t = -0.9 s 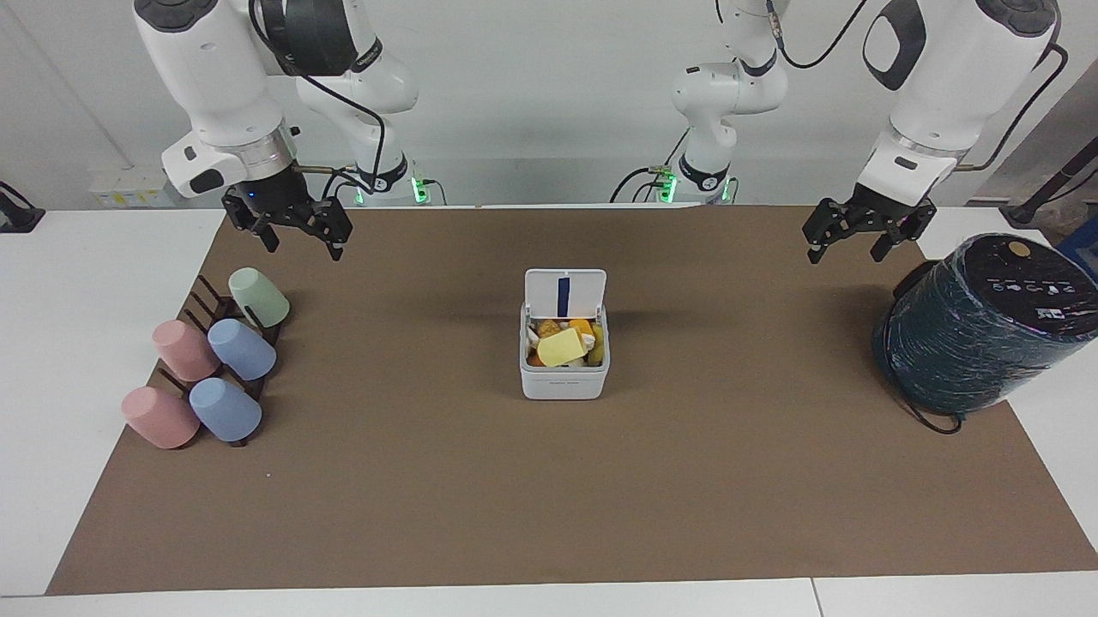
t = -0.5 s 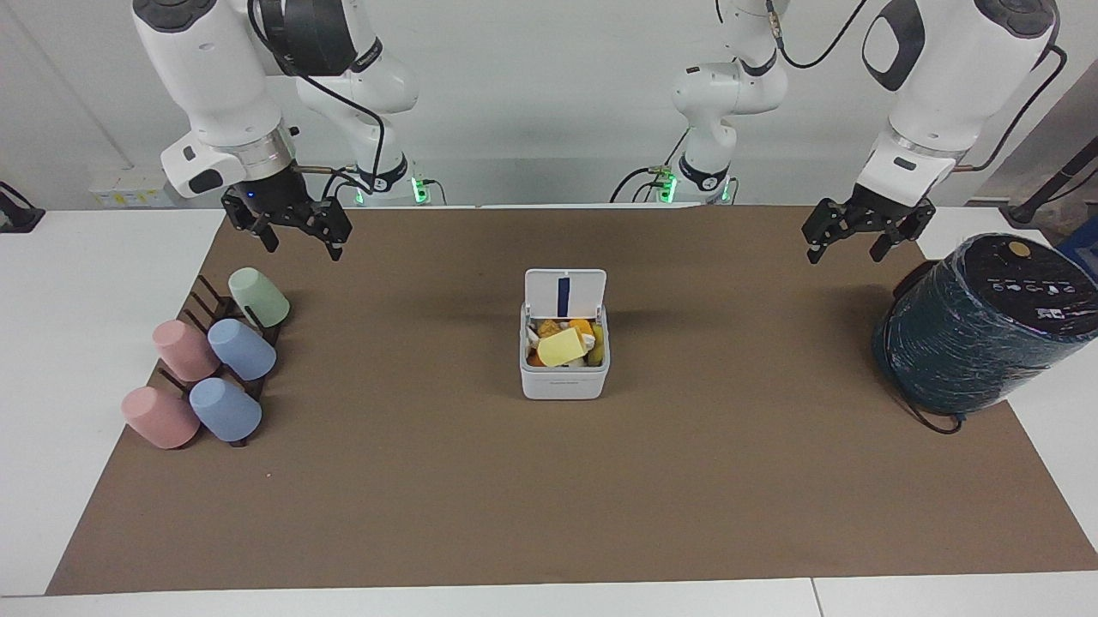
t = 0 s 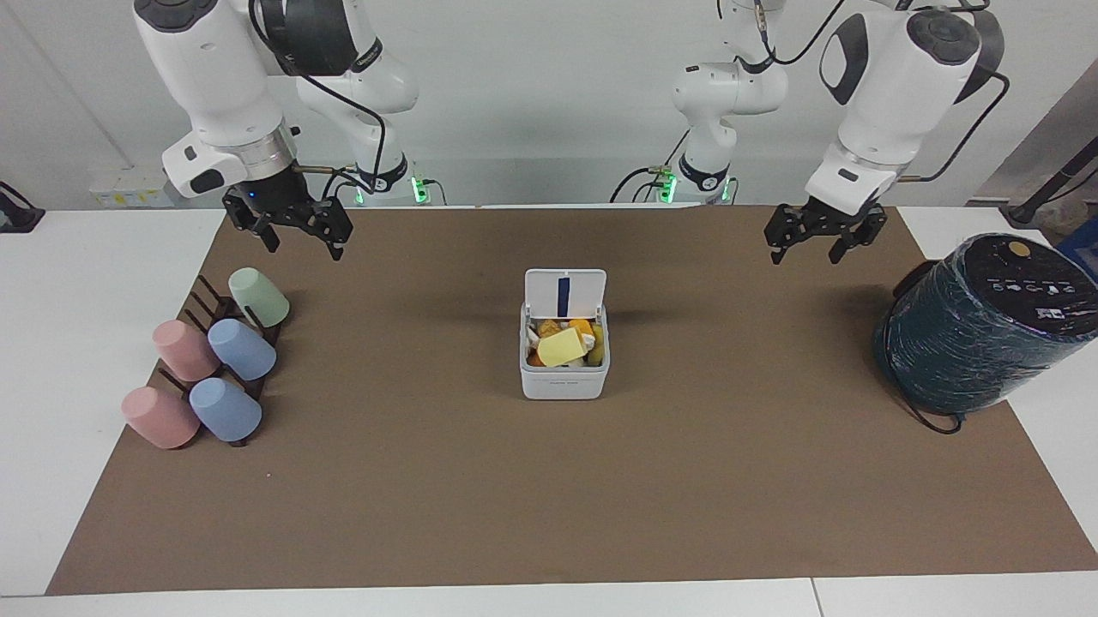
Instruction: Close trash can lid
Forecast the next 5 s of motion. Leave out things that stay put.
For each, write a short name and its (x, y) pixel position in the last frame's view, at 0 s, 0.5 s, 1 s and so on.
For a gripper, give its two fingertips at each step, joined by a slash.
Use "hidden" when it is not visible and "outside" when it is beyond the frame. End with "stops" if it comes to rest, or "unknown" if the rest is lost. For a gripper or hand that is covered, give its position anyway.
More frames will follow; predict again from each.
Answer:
white trash can lid: (564, 293) (564, 293) (564, 293) (564, 293) (564, 304) (564, 316) (564, 331) stops
robot's left gripper: (782, 259)/(837, 258) (707, 248)/(724, 248) (635, 247)/(636, 247) (585, 267)/(585, 267) (574, 298)/(575, 298) (580, 334)/(580, 334) (579, 351)/(579, 351) (580, 362)/(581, 362) (579, 363)/(580, 363) (642, 357)/(643, 357) (772, 332)/(773, 331)

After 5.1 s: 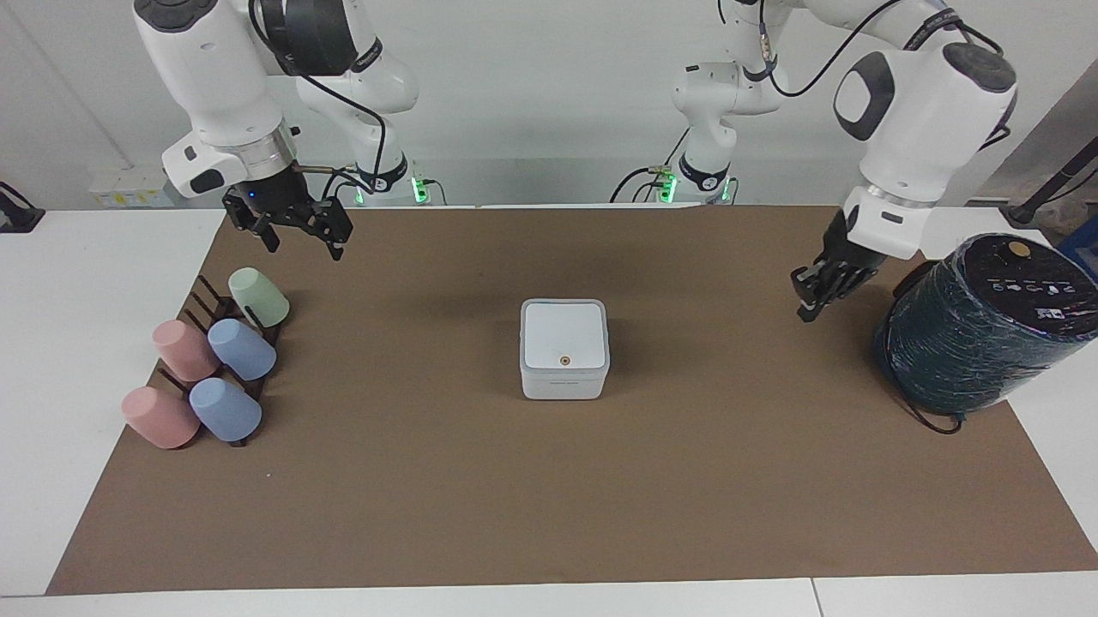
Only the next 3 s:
robot's left gripper: (810, 316)/(811, 316) (867, 273)/(868, 273) (854, 271)/(881, 270) (842, 267)/(901, 266) stops

